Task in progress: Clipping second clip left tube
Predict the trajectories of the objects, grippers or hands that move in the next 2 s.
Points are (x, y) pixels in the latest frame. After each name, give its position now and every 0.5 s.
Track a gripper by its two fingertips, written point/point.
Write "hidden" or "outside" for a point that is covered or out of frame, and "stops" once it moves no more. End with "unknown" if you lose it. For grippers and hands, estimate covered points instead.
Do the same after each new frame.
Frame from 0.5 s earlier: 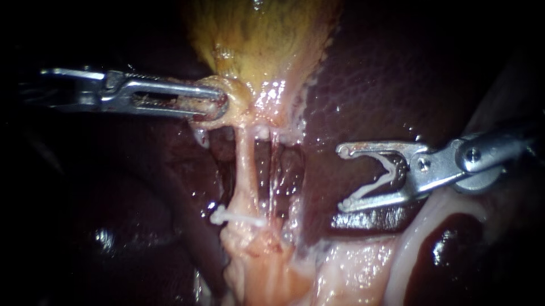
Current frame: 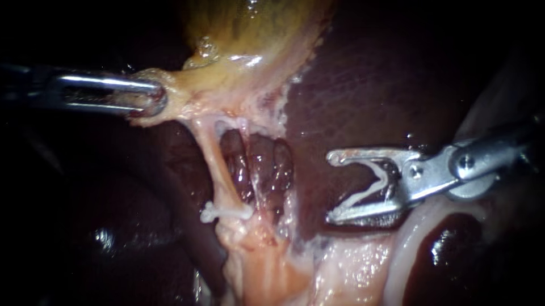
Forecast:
white surgical clip: (361, 184) (295, 224) (267, 188) (240, 212) (231, 225)
white surgical clip: (226, 212) (226, 211) (225, 210) (224, 219) (225, 227)
right gripper: (328, 157)/(328, 218) (260, 196)/(260, 257) (239, 166)/(233, 218) (206, 189)/(208, 245) (195, 209)/(199, 254)

